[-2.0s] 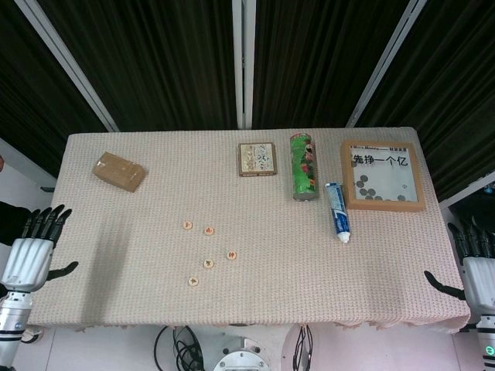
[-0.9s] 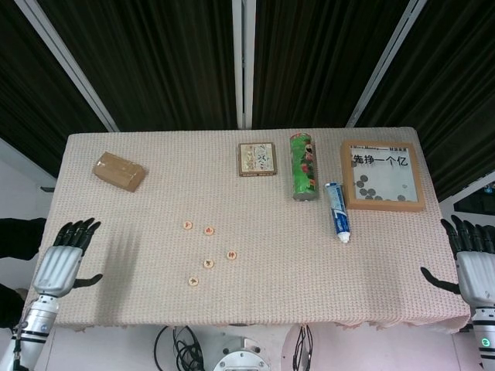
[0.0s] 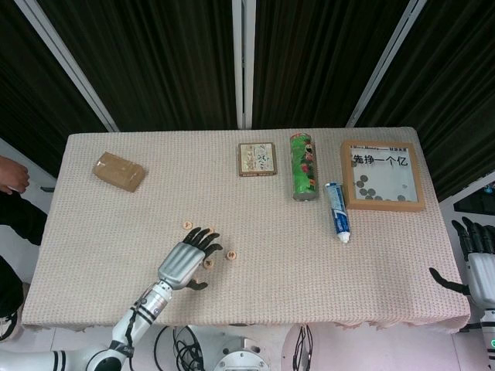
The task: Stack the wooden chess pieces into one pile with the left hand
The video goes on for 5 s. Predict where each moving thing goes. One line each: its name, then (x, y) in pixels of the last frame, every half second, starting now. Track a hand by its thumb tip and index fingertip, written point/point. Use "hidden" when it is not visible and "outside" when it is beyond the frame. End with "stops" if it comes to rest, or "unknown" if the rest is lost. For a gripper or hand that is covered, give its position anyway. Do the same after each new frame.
wooden chess piece with black character: (209, 264) (209, 264) (209, 264) (209, 264) (207, 264) (200, 241) (188, 226) (187, 225) (187, 225) (187, 225) hidden
left robot hand: (207, 284)/(222, 248) (207, 274)/(216, 252) (209, 274)/(217, 254) (209, 270)/(213, 257) (208, 269)/(210, 258) (201, 247)/(203, 236) (189, 231)/(190, 220) (188, 231)/(189, 220) (188, 230)/(189, 220) (188, 230)/(191, 218) (200, 238)/(206, 224)
right robot hand: (430, 268)/(452, 221) (439, 269)/(462, 221) (440, 269)/(462, 221) (442, 270)/(463, 222) (441, 271)/(462, 223) (441, 271)/(462, 223) (439, 271)/(459, 223) stops

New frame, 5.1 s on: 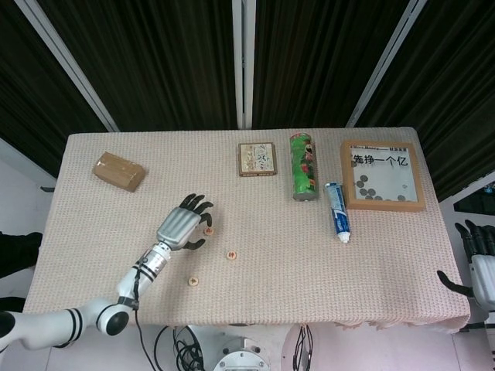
wooden chess piece with red character: (209, 230) (209, 230) (209, 230) (209, 231) (204, 226) (191, 224) (189, 224) (188, 223) (186, 223) hidden (186, 223)
left robot hand: (203, 240)/(210, 226) (207, 240)/(212, 226) (207, 238)/(211, 226) (207, 237)/(211, 226) (202, 231)/(206, 221) (190, 229)/(193, 219) (188, 229)/(191, 219) (186, 229)/(190, 217) (187, 230)/(195, 213) (201, 243)/(210, 224) (221, 259)/(232, 243)

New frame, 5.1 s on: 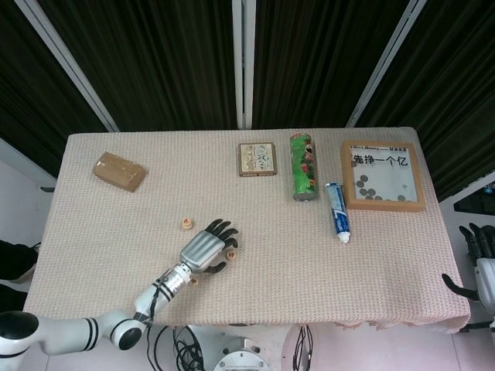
wooden chess piece with red character: (231, 255) (231, 255) (229, 256) (211, 240) (192, 224) (186, 221) stops
left robot hand: (225, 263)/(236, 247) (228, 263)/(235, 251) (227, 262)/(232, 252) (210, 245)/(214, 235) (191, 229)/(195, 219) (186, 226)/(189, 216) (187, 227)/(190, 217) (186, 227)/(190, 217) (186, 228)/(193, 212) (184, 231)/(193, 208) (184, 233)/(191, 214)

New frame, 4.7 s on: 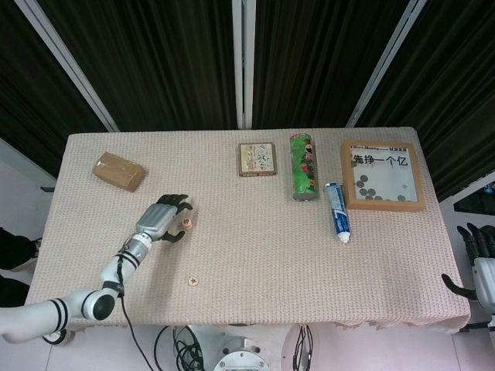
left robot hand: (183, 232)/(192, 209) (185, 234)/(191, 216) (184, 234)/(190, 218) (184, 235)/(190, 219) (185, 236)/(191, 220) (185, 234)/(193, 208) (186, 231)/(196, 199) (186, 229)/(196, 198) (186, 229)/(196, 197) (182, 244)/(193, 214) (176, 281)/(189, 255)

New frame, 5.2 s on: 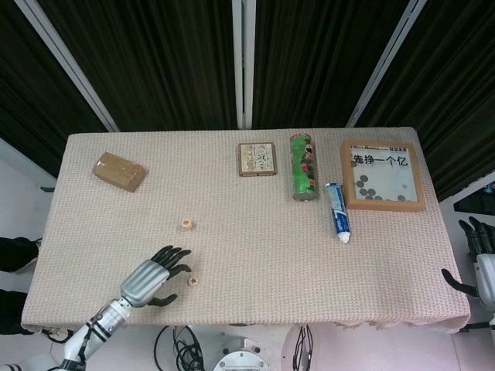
wooden chess piece with black character: (193, 281) (193, 281) (193, 281) (193, 282) (190, 282) (185, 279) (171, 248) (176, 225) (180, 224) (183, 223) (184, 222)
left robot hand: (176, 295)/(190, 271) (190, 294)/(203, 275) (188, 288)/(198, 274) (188, 288)/(195, 278) (188, 287)/(193, 278) (183, 284)/(188, 274) (169, 254)/(173, 242) (175, 231)/(178, 220) (179, 230)/(181, 219) (181, 228)/(183, 217) (183, 227)/(185, 216)
right robot hand: (442, 270)/(459, 221) (444, 274)/(461, 224) (447, 276)/(464, 226) (447, 276)/(464, 226) (446, 276)/(463, 227) (446, 277)/(463, 227) (441, 276)/(456, 228) (434, 276)/(446, 226) (435, 277)/(447, 228) (438, 277)/(451, 228) (440, 277)/(453, 228)

